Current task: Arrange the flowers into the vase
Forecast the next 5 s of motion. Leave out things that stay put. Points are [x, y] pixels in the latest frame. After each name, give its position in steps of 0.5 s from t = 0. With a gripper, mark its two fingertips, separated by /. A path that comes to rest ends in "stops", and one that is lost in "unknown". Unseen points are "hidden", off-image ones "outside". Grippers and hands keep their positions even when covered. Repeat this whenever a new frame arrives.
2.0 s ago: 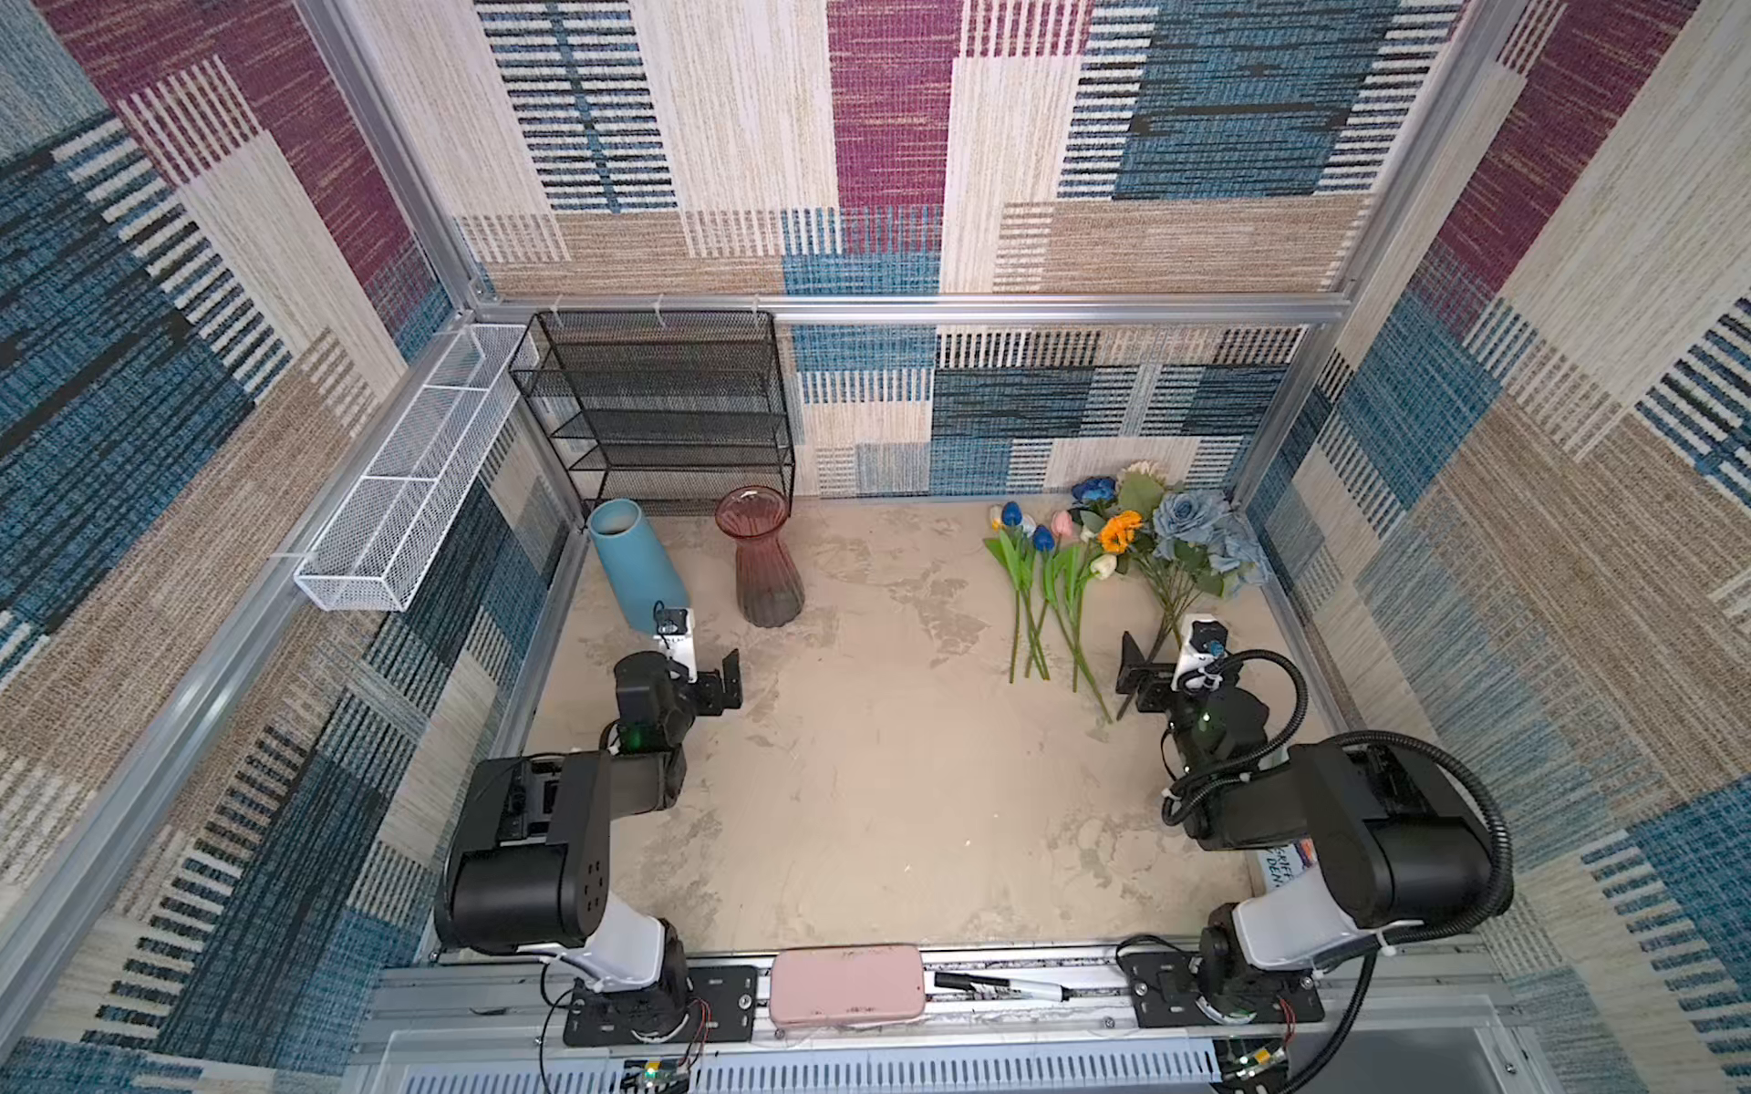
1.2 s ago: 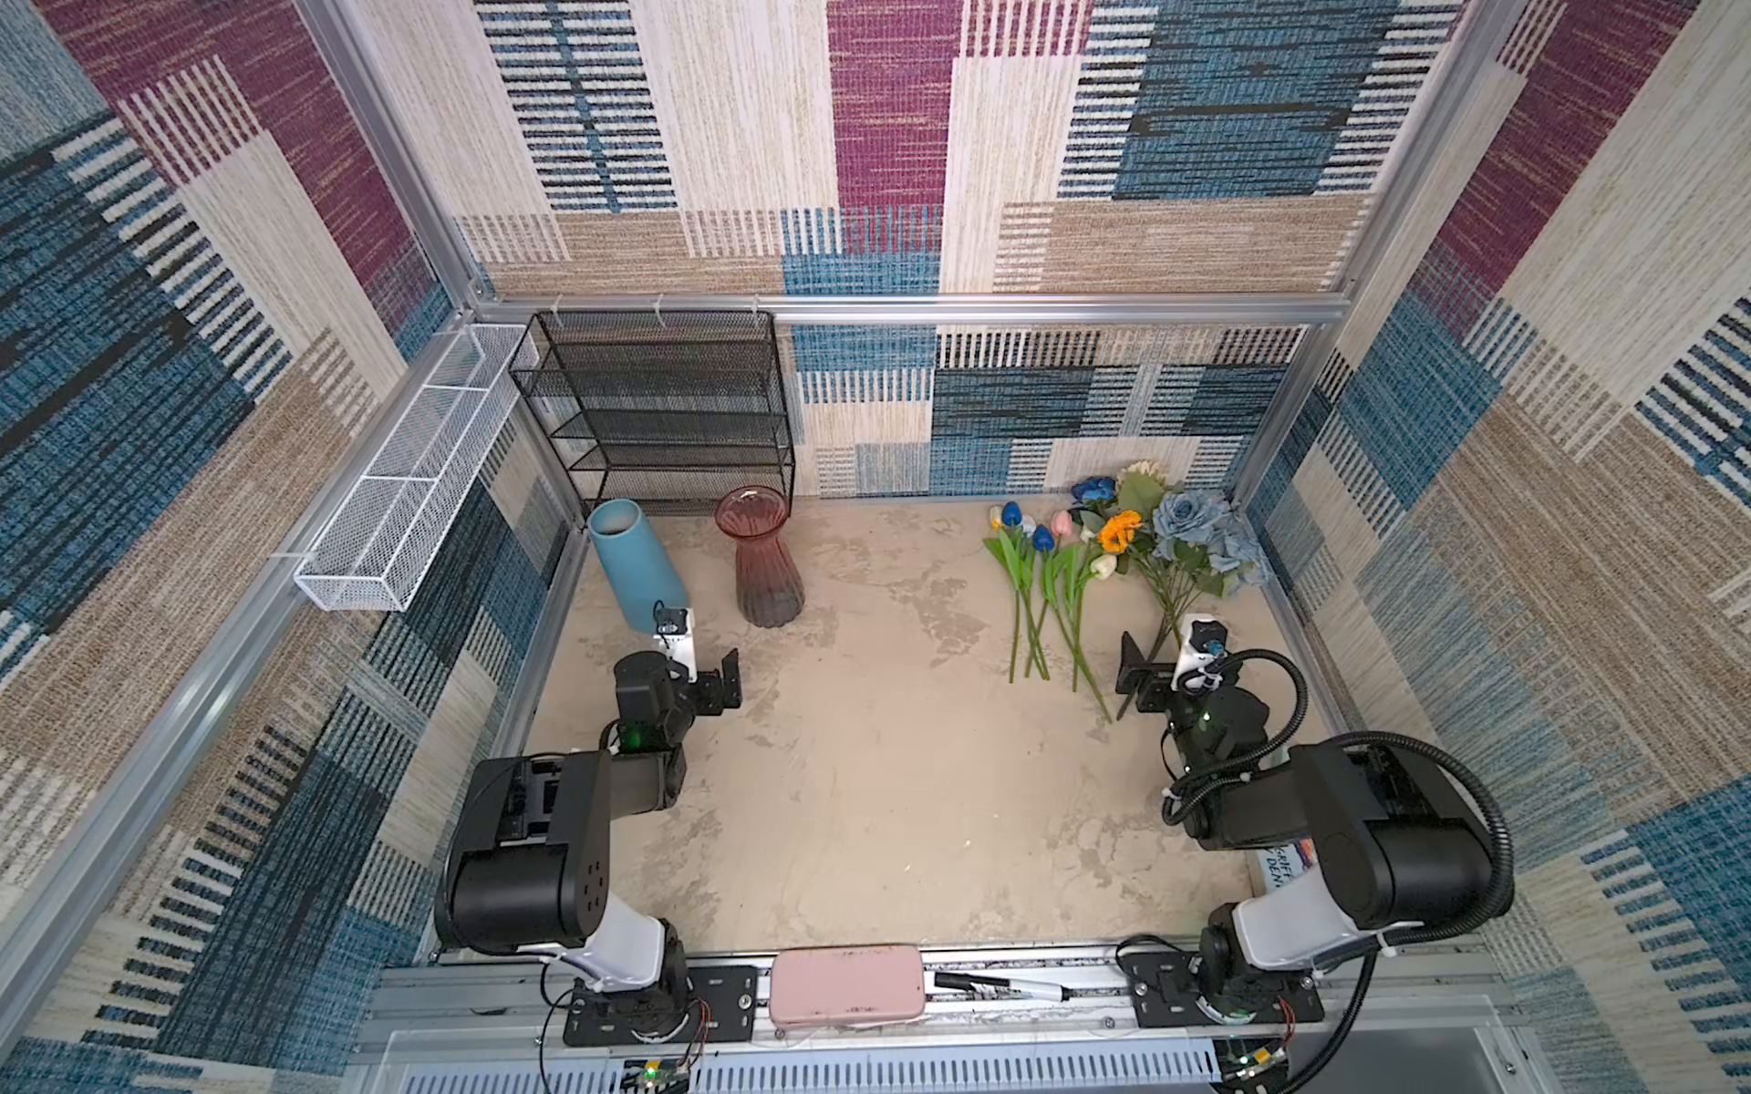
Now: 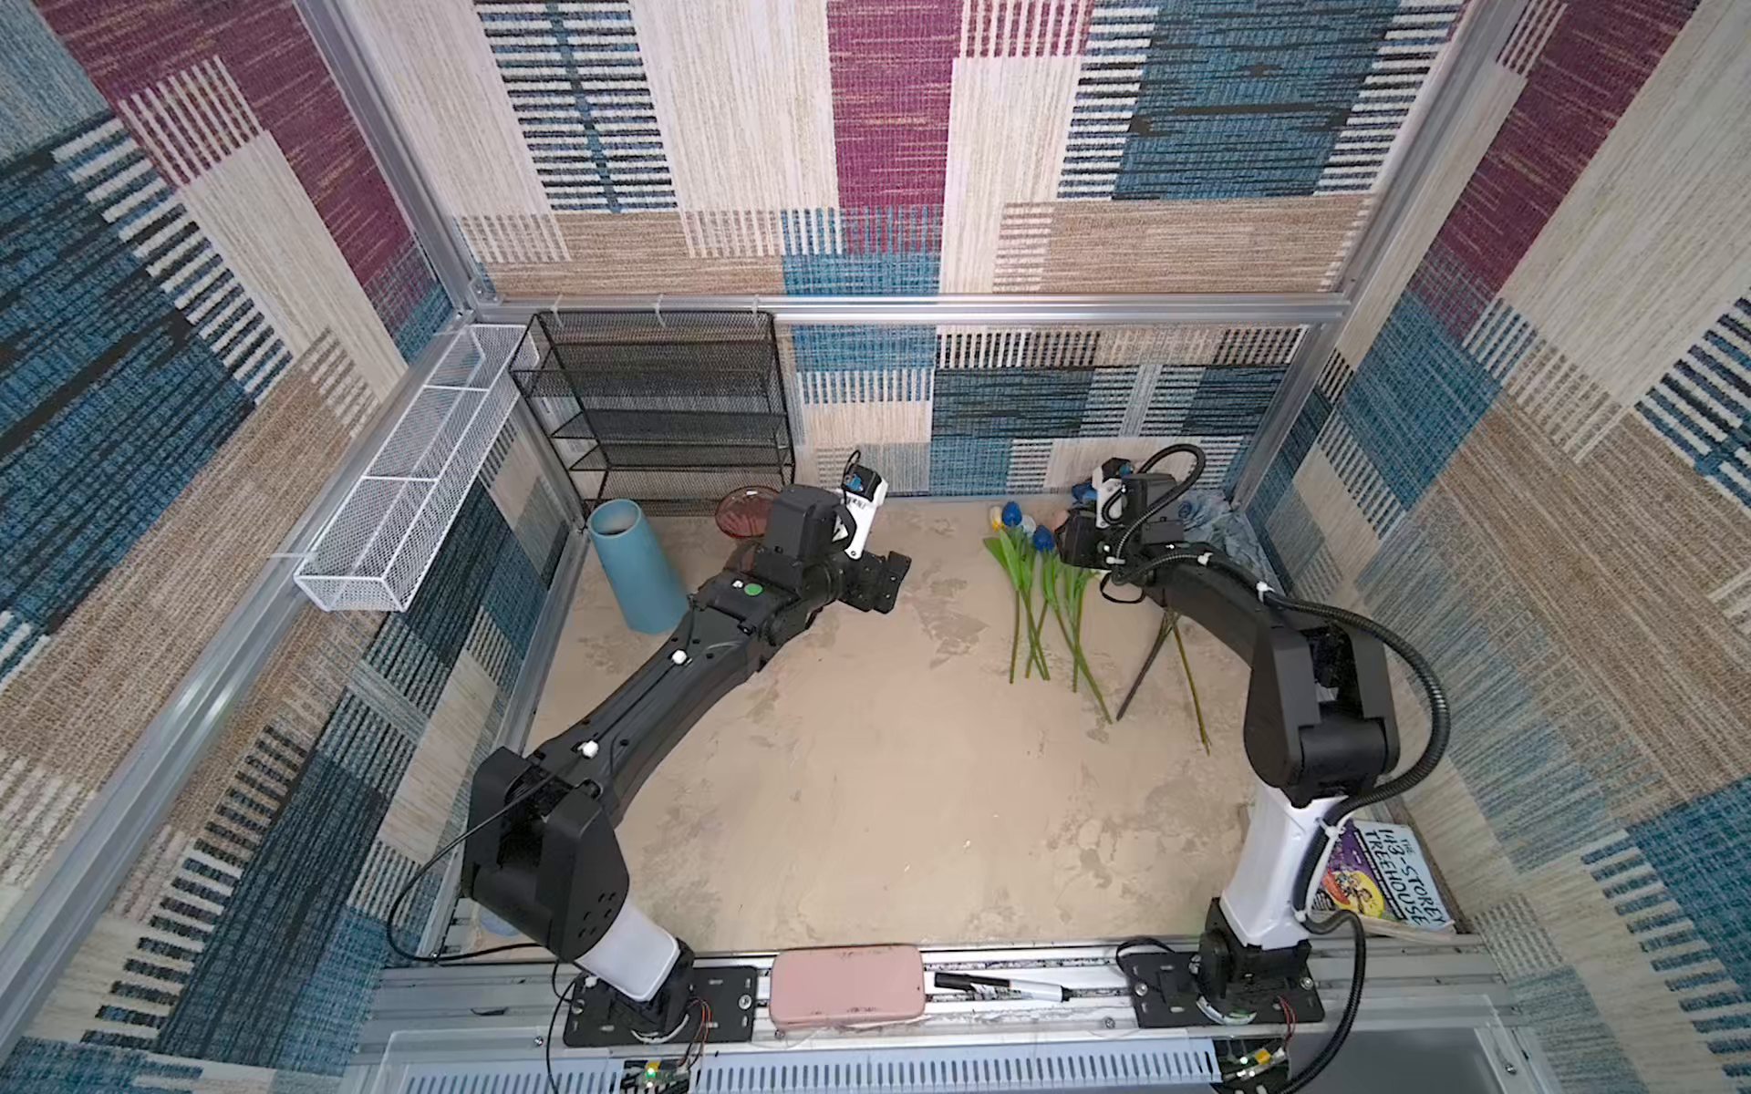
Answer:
red glass vase: [761, 558] [761, 558] [761, 558] [763, 558] [774, 552] [780, 550] [892, 607] [925, 626] [919, 631] [911, 637] [906, 640]
robot's left gripper: [848, 539]/[907, 563] [823, 562]/[882, 580] [710, 576]/[780, 572] [728, 557]/[792, 555] [748, 531]/[795, 532] [757, 526]/[798, 529] [872, 572]/[910, 588] [913, 593]/[949, 616] [911, 597]/[947, 620] [895, 597]/[939, 624] [885, 590]/[937, 623]
robot's right gripper: [1056, 533]/[1087, 537] [1051, 561]/[1072, 565] [1056, 563]/[1090, 570] [1051, 568]/[1095, 576] [1052, 574]/[1095, 580] [1070, 573]/[1115, 583] [1072, 577]/[1100, 586] [1051, 610]/[1073, 614] [1051, 613]/[1067, 616] [1060, 618]/[1068, 619] [1071, 601]/[1073, 601]

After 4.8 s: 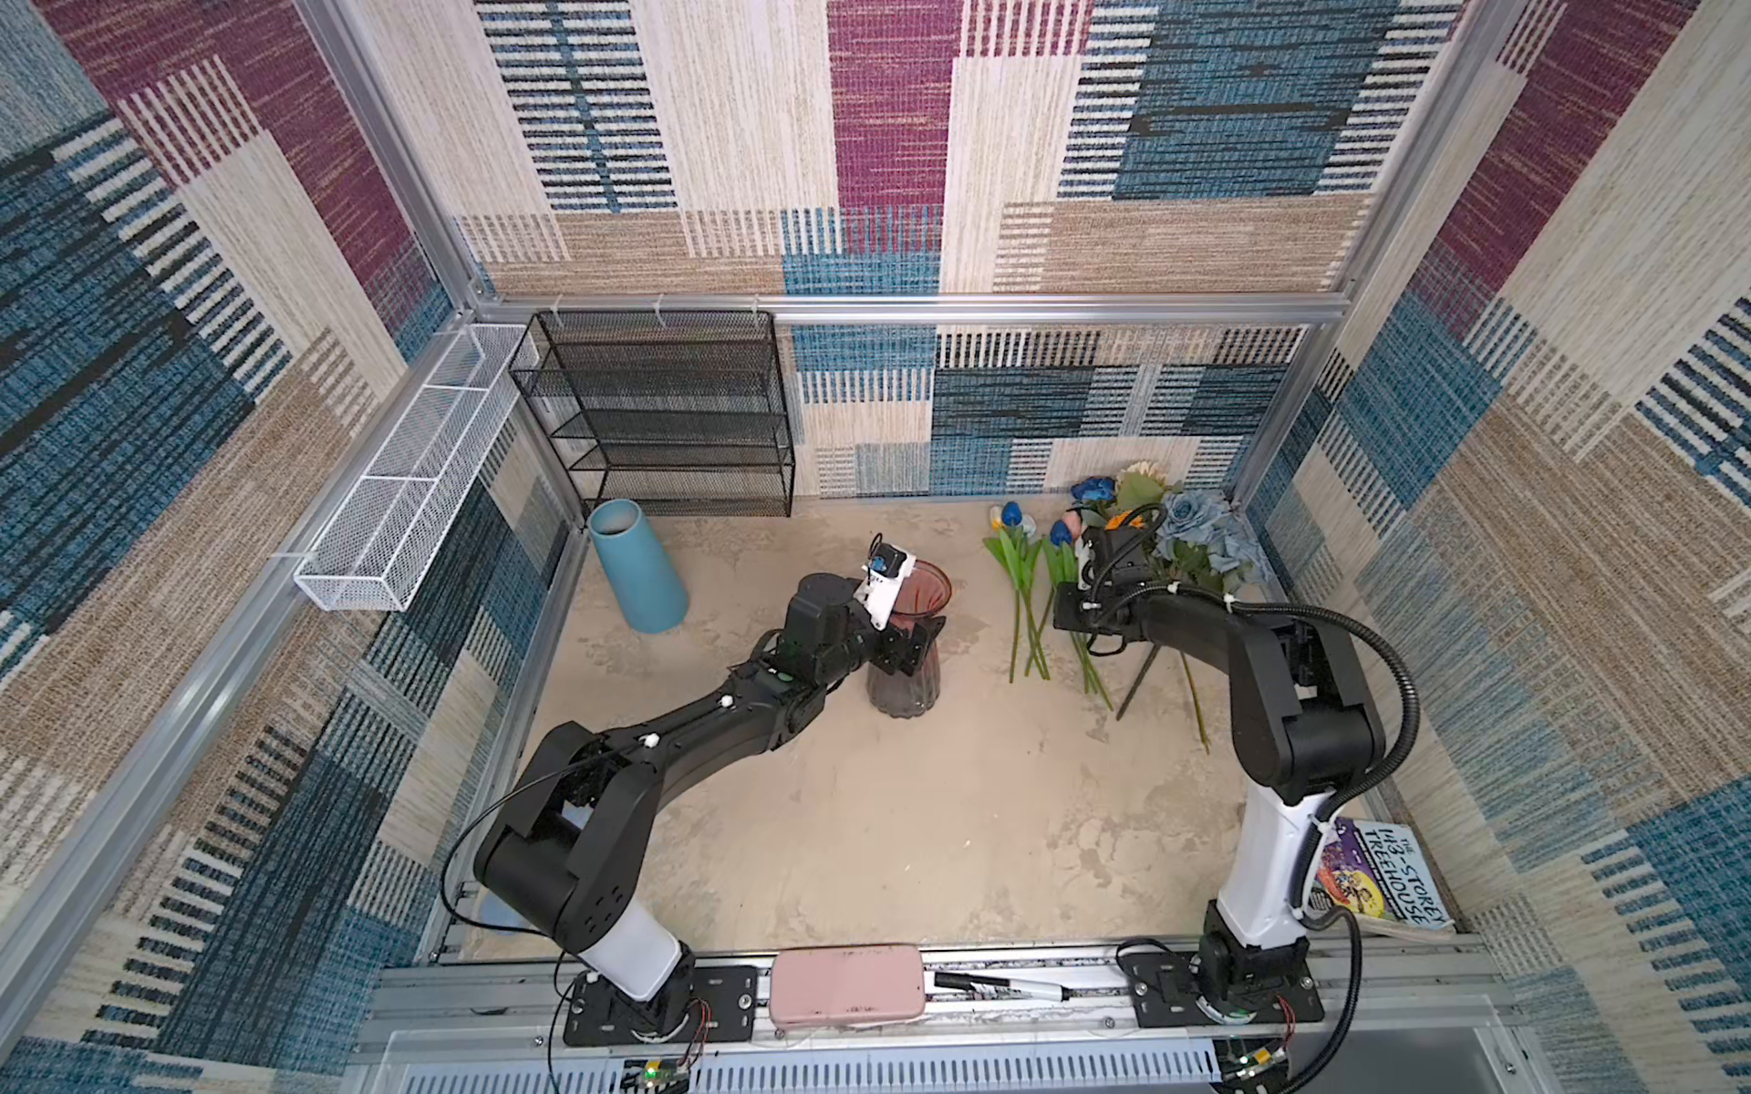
red glass vase: [908, 640] [903, 640] [879, 652] [870, 656] [870, 656] [869, 657] [868, 659] [872, 660] [879, 662] [897, 667] [928, 670]
blue tulip: [1048, 596] [1067, 536] [1061, 495] [980, 459] [891, 454] [862, 496] [854, 558] [861, 591] [878, 604] [895, 610] [933, 615]
robot's left gripper: [892, 588]/[942, 620] [874, 572]/[929, 609] [865, 576]/[921, 613] [783, 518]/[847, 542] [731, 650]/[768, 642] [791, 672]/[824, 667] [804, 671]/[837, 666] [803, 664]/[837, 659] [815, 655]/[847, 652] [835, 685]/[863, 682] [868, 673]/[895, 671]
robot's right gripper: [1065, 610]/[1069, 610] [1075, 559]/[1077, 559] [1065, 543]/[1067, 543] [997, 494]/[999, 493] [886, 514]/[887, 512] [856, 536]/[856, 535] [851, 585]/[853, 580] [865, 616]/[880, 583] [896, 598]/[929, 552] [973, 542]/[1020, 525] [1028, 563]/[1055, 568]

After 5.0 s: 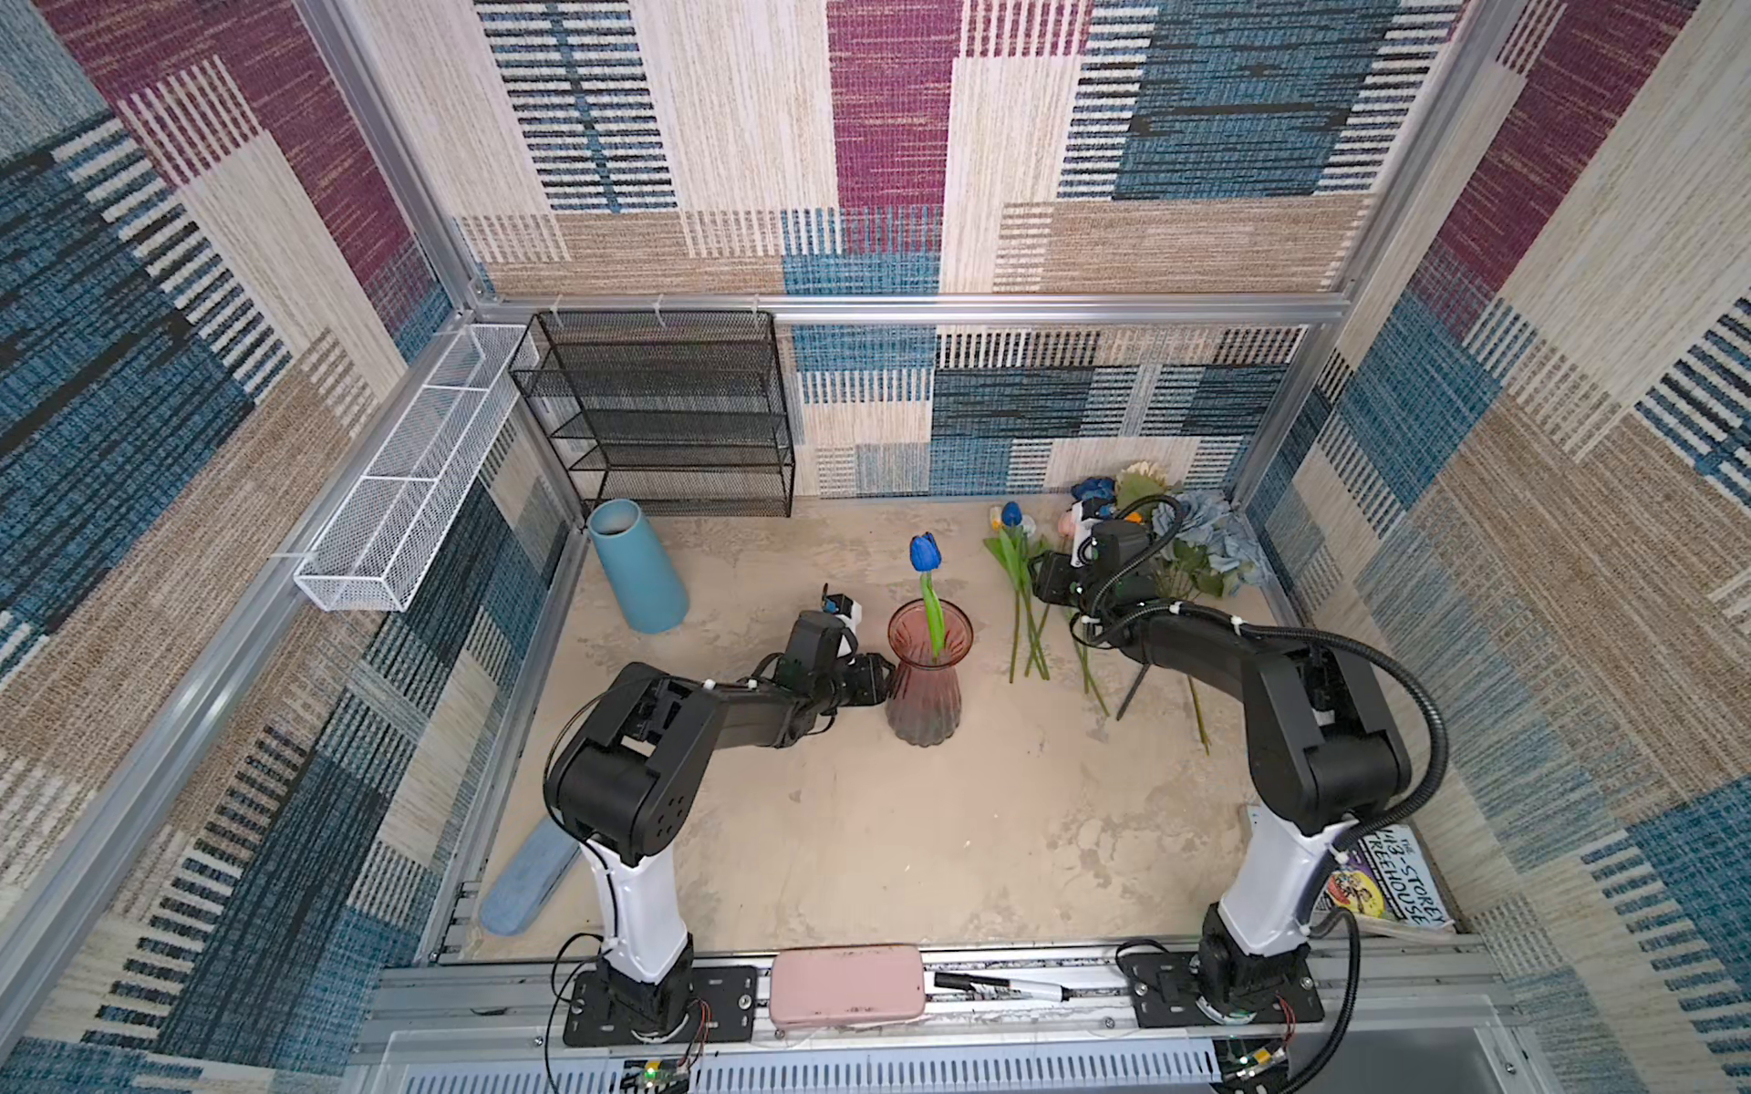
cream white tulip: [1086, 607] [1090, 609] [1094, 610] [1097, 610] [1098, 609] [1101, 605] [1106, 595] [1102, 540] [1050, 491] [983, 487] [941, 517]
robot's left gripper: [868, 673]/[895, 671] [846, 650]/[879, 650] [820, 641]/[859, 651] [841, 659]/[881, 685] [846, 652]/[885, 680] [846, 642]/[886, 672] [846, 643]/[886, 673] [844, 618]/[887, 652] stops
robot's right gripper: [1028, 562]/[1055, 568] [1038, 582]/[1057, 587] [1052, 596]/[1072, 600] [1060, 624]/[1079, 629] [1069, 606]/[1085, 610] [1072, 614]/[1090, 619] [1077, 617]/[1079, 618] [1071, 535]/[1073, 535] [1024, 508]/[1025, 506] [961, 500]/[962, 498] [913, 538]/[914, 536]

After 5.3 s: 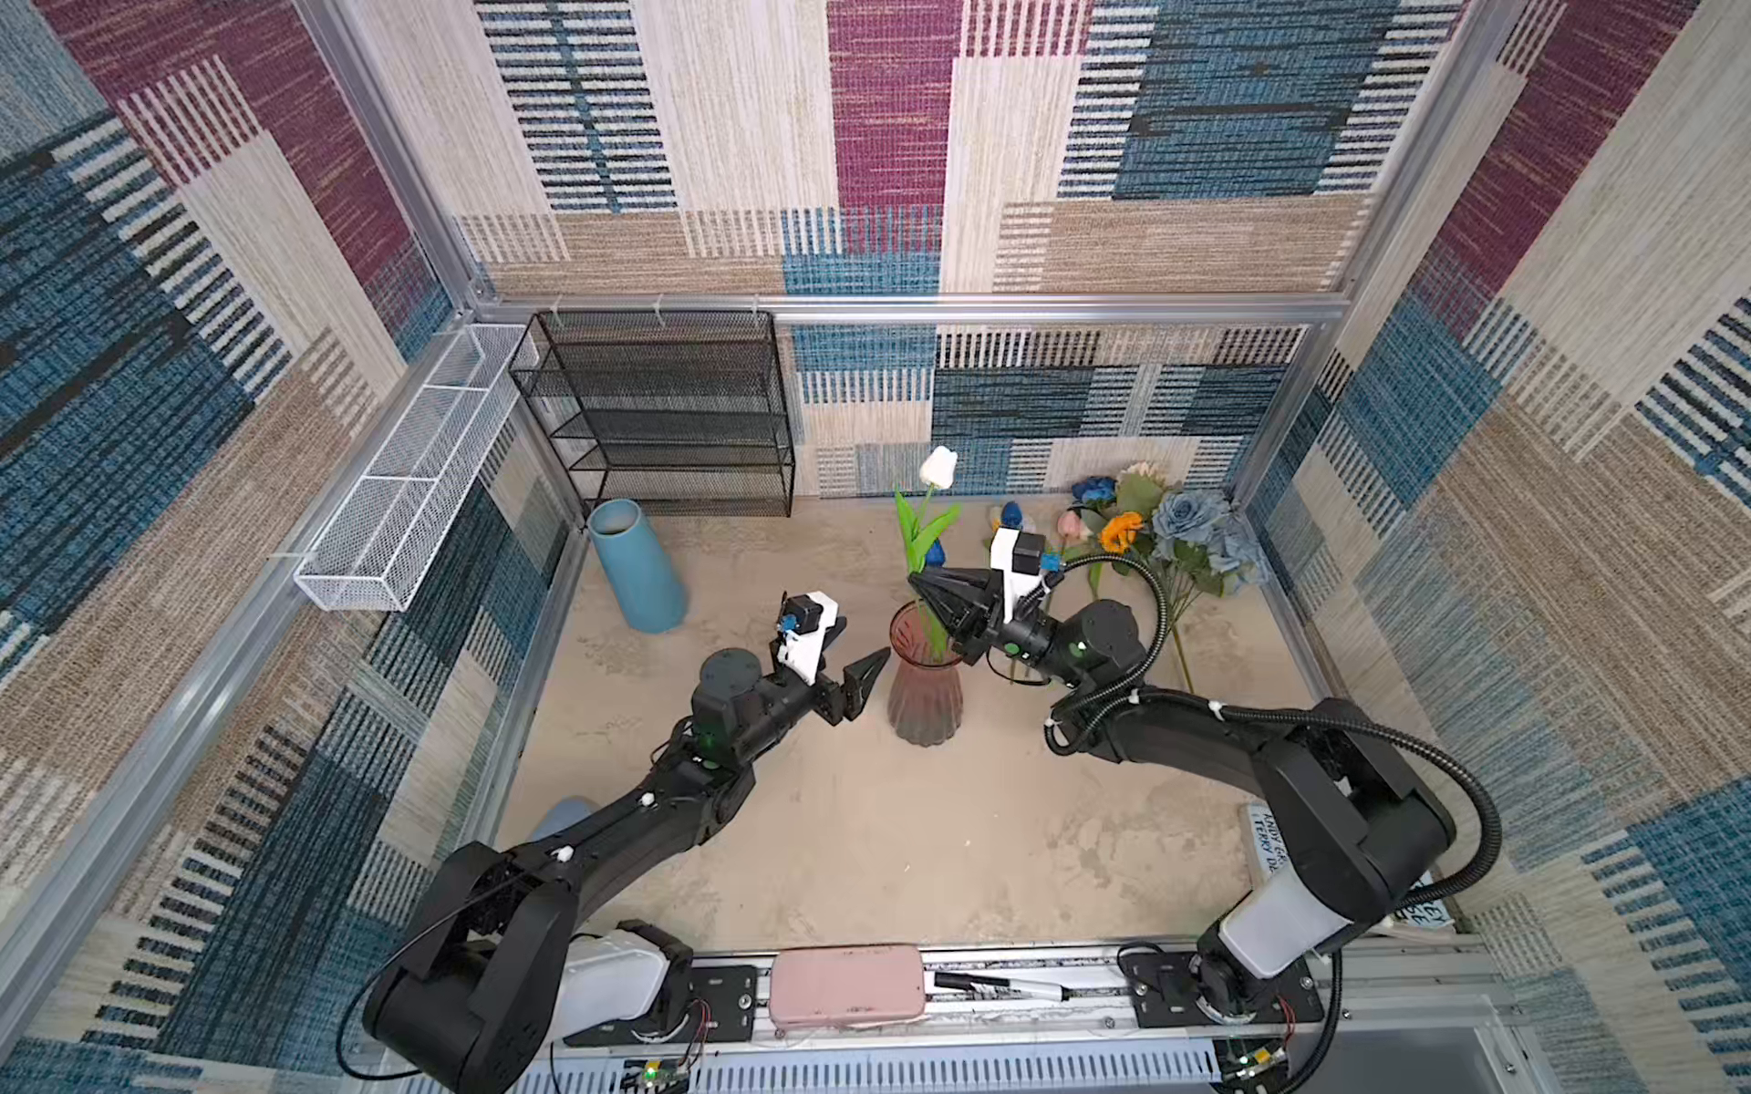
cream white tulip: [925, 552] [916, 611] [903, 621] stops
blue tulip: [1015, 580] [1015, 580] [1015, 580] [1015, 580] [1016, 580] [1019, 580] [1026, 561] [1040, 503] [1018, 492] [964, 510] [926, 567]
robot's left gripper: [845, 622]/[888, 652] [841, 627]/[885, 657] [837, 633]/[884, 669] [852, 667]/[901, 717] [859, 674]/[907, 724] [858, 668]/[907, 716] [857, 655]/[908, 705] stops
robot's right gripper: [912, 576]/[916, 569] [927, 607]/[953, 576] [973, 575]/[1020, 543] [1034, 547]/[1055, 551] [1013, 584]/[1027, 587] [1010, 595]/[1024, 598] [1017, 575]/[1019, 576] [1038, 524]/[1041, 524] [998, 537]/[999, 535] [943, 539]/[944, 537] [924, 586]/[927, 580]

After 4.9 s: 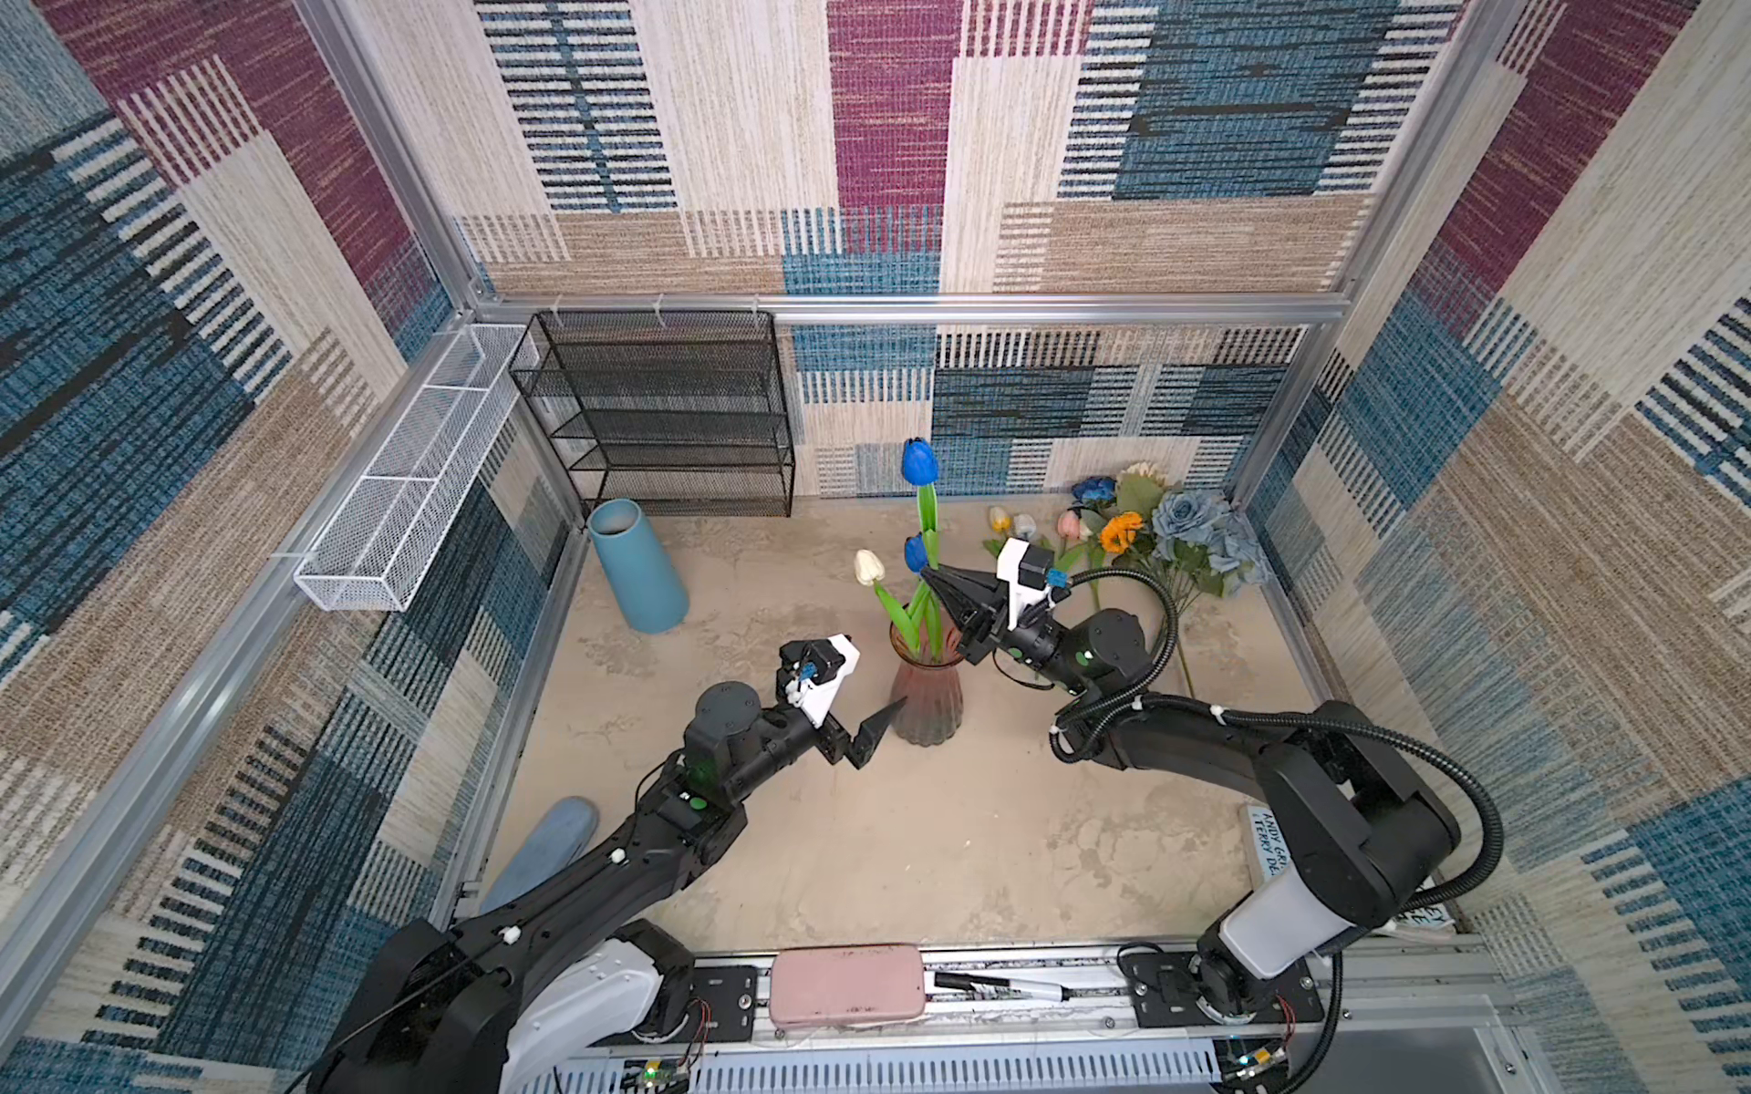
blue tulip: [928, 542] [921, 630] [911, 638] stops
pink tulip: [1056, 580] [1056, 580] [1056, 580] [1056, 580] [1056, 580] [1059, 580] [1065, 580] [1071, 538] [1051, 514] [1015, 490] [958, 520]
robot's left gripper: [850, 641]/[904, 699] [853, 641]/[907, 698] [852, 634]/[905, 701] [873, 689]/[913, 762] [888, 704]/[924, 775] [884, 693]/[924, 763] [880, 681]/[923, 749] [869, 650]/[922, 715] [846, 634]/[905, 690] stops
robot's right gripper: [924, 570]/[926, 567] [926, 611]/[949, 579] [981, 580]/[1023, 541] [1050, 507]/[1068, 509] [1048, 569]/[1063, 573] [1056, 580]/[1064, 582] [1065, 584]/[1067, 585] [1067, 544]/[1069, 544] [1048, 527]/[1050, 525] [1007, 497]/[1008, 494] [957, 536]/[959, 533]

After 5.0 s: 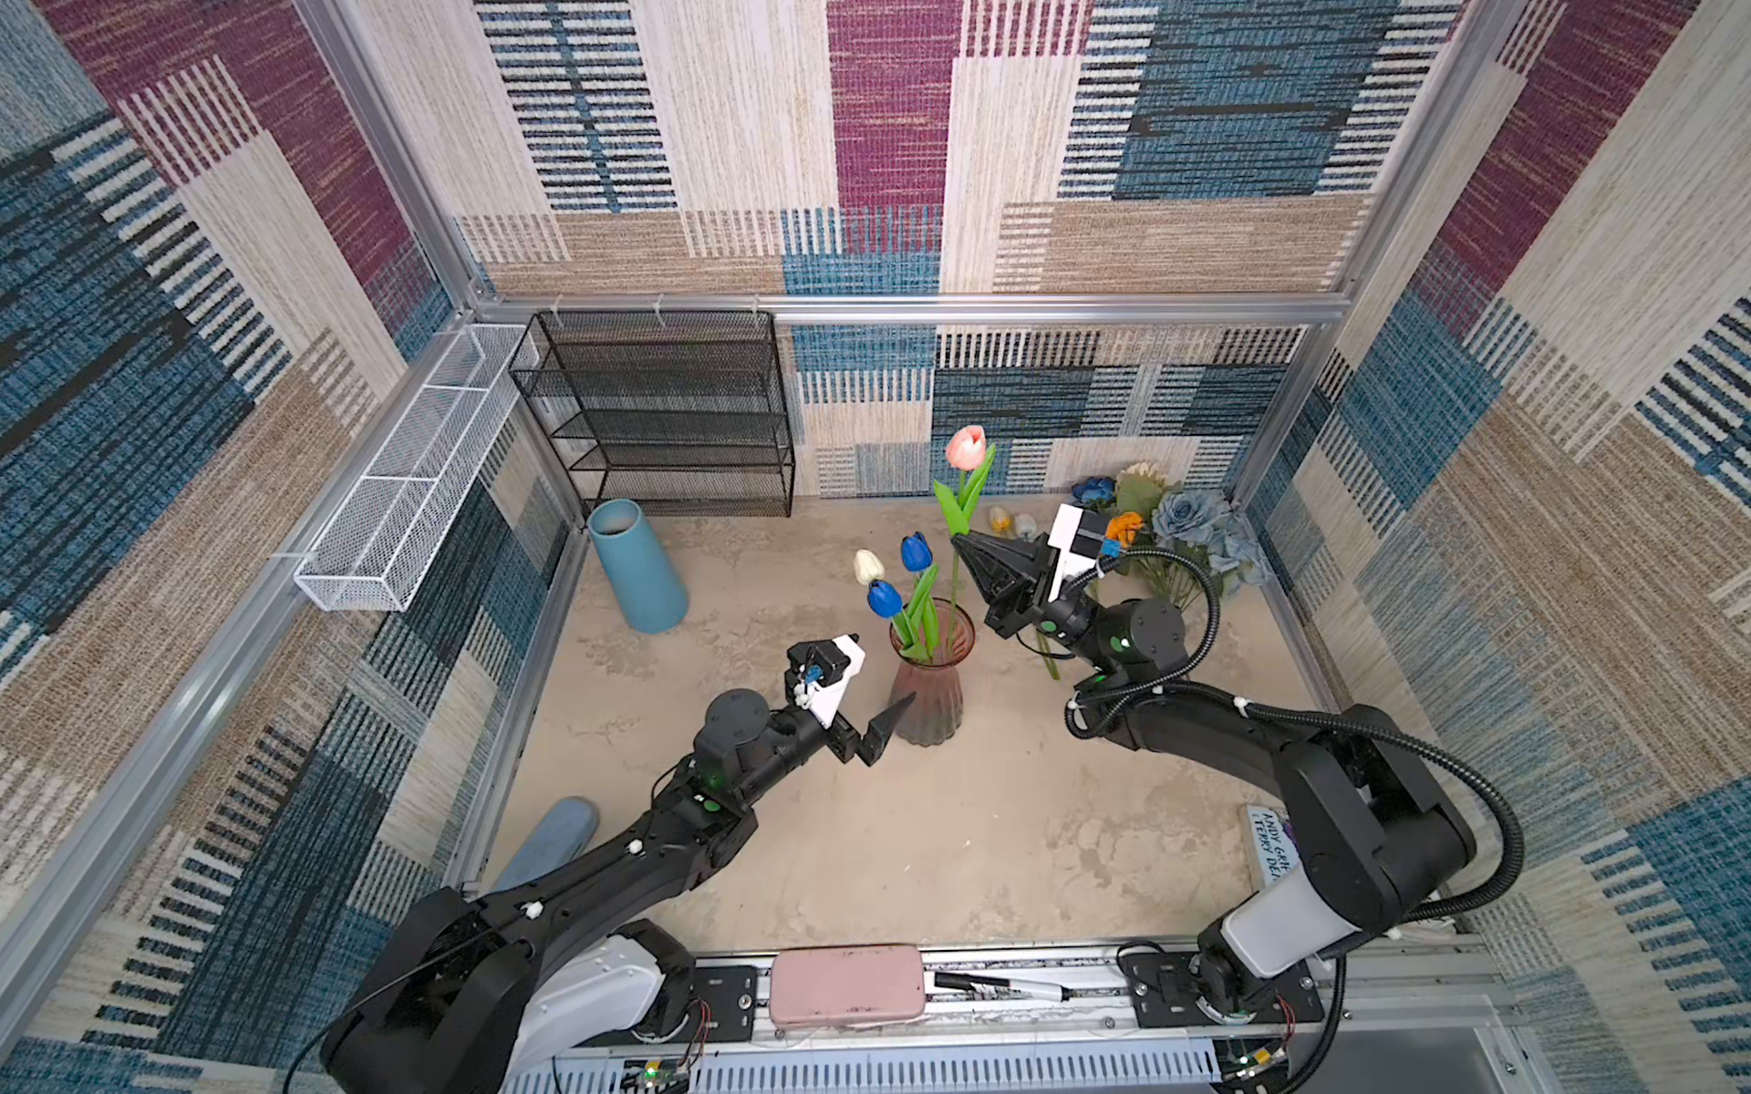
pink tulip: [958, 520] [936, 583] [928, 610] stops
pale bluish-white tulip: [1032, 583] [1032, 583] [1032, 583] [1032, 583] [1032, 583] [1032, 583] [1032, 583] [1034, 583] [1037, 580] [1048, 539] [1056, 471]
robot's right gripper: [957, 536]/[959, 533] [950, 586]/[957, 571] [941, 602]/[963, 568] [973, 564]/[1015, 524] [1049, 513]/[1073, 515] [1076, 575]/[1099, 580] [1040, 554]/[1063, 557] [1026, 583]/[1042, 584] [1029, 578]/[1034, 578] [1041, 543]/[1045, 544] [1047, 497]/[1050, 496]

